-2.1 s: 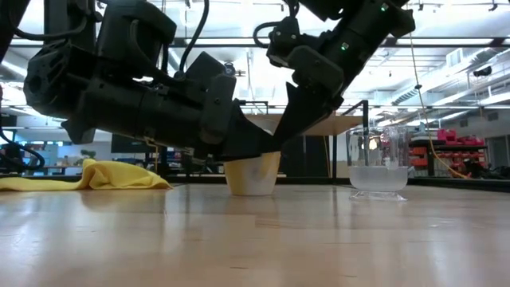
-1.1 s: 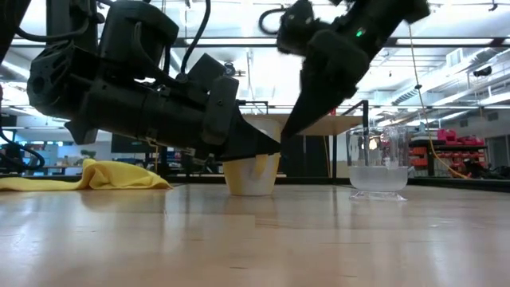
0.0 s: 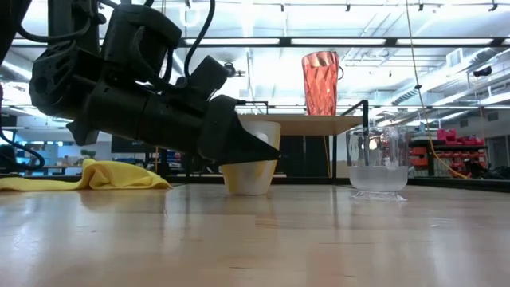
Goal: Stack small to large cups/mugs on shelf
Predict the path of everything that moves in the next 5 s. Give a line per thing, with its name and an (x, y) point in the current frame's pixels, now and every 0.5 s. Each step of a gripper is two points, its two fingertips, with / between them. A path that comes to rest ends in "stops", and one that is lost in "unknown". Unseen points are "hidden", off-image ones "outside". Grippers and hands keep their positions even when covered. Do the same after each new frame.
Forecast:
yellow and white striped mug: (249, 156) (248, 120) (243, 52) (250, 73) (257, 93) (264, 91) (266, 96) stops
robot's left gripper: (274, 154)/(275, 154) (268, 115)/(269, 114) (257, 38)/(258, 37) (263, 53)/(263, 52) (271, 84)/(272, 84) (275, 84)/(276, 83) (278, 89)/(278, 88) (277, 91)/(278, 89) (276, 93)/(278, 90) (268, 92)/(270, 87) (257, 85)/(259, 80)
robot's right gripper: outside outside outside outside outside (456, 1)/(456, 1) (456, 2)/(456, 2) (457, 3)/(457, 3) (459, 2)/(459, 2) (460, 6)/(460, 6) (462, 42)/(462, 42)

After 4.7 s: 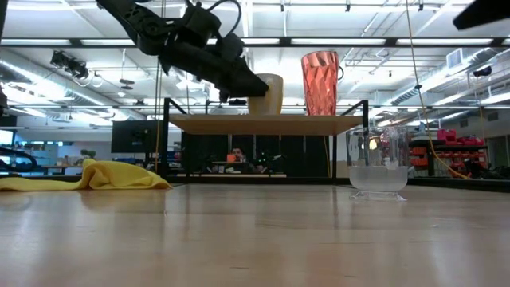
clear plastic cup: (378, 162) (378, 162) (378, 162) (378, 162) (375, 162) (359, 163) (340, 162) (317, 162) (286, 162) (254, 161) (237, 161)
robot's left gripper: (265, 93)/(267, 89) (248, 83)/(250, 76) (200, 86)/(200, 78) (153, 79)/(151, 74) (150, 91)/(147, 83) (179, 94)/(179, 87) (193, 108)/(194, 103) (193, 108)/(194, 103) (193, 108)/(194, 104) (193, 109)/(195, 104) (183, 114)/(181, 108)
robot's right gripper: (460, 26)/(460, 26) (462, 42)/(462, 42) outside outside (406, 139)/(406, 140) (408, 158)/(408, 158) (375, 160)/(375, 160) (346, 152)/(346, 152) (318, 138)/(318, 138) (301, 178)/(301, 178) (277, 152)/(277, 152)

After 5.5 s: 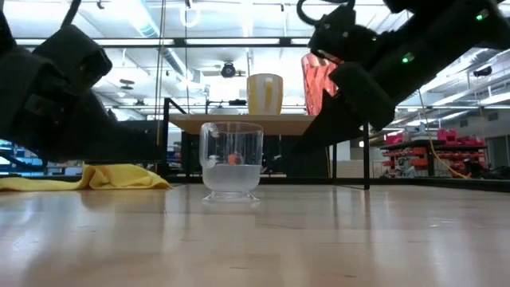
clear plastic cup: (231, 161) (231, 161) (232, 160) (232, 160) (231, 160) (226, 158) (220, 128) (213, 99) (206, 69) (205, 79) (210, 89)
robot's left gripper: (163, 154)/(162, 152) (189, 152)/(187, 149) (215, 138)/(213, 132) (228, 145)/(227, 140) (229, 143)/(229, 142) (230, 138)/(230, 138) (226, 131)/(226, 131) (215, 65)/(215, 65) (211, 52)/(211, 52) (208, 68)/(208, 68) (220, 85)/(220, 85)
robot's right gripper: (295, 152)/(295, 152) (289, 153)/(289, 153) (279, 147)/(279, 146) (279, 147)/(279, 147) (278, 147)/(279, 147) (279, 148)/(279, 148) (291, 149)/(291, 149) (304, 156)/(304, 156) (312, 156)/(312, 156) (313, 158)/(313, 158) (307, 162)/(307, 162)

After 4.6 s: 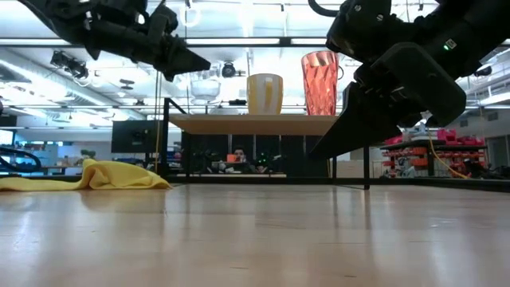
clear plastic cup: (205, 81) (211, 91) (216, 100) (216, 100) (215, 100) (211, 97) (206, 96) (208, 97) stops
robot's left gripper: (209, 66)/(209, 66) (221, 89)/(221, 89) (220, 92)/(220, 91) (220, 92)/(220, 91) (218, 95)/(218, 94) (204, 78)/(204, 76) (206, 84)/(206, 83) (209, 88)/(210, 87) (206, 93)/(207, 92) (207, 91)/(208, 90) (192, 78)/(192, 77)

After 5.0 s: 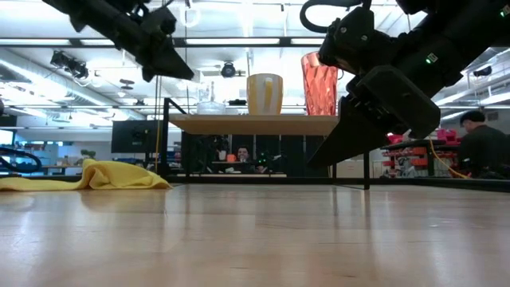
robot's left gripper: (192, 78)/(192, 77) (172, 64)/(172, 63) (168, 42)/(167, 40) (161, 11)/(160, 9) outside outside outside (120, 3)/(118, 2) (117, 7)/(115, 6) (131, 61)/(129, 60) (138, 60)/(137, 59)
robot's right gripper: (312, 166)/(312, 166) (318, 167)/(318, 167) (341, 37)/(341, 37) outside outside outside outside outside outside (454, 2)/(452, 3) (453, 14)/(450, 16)

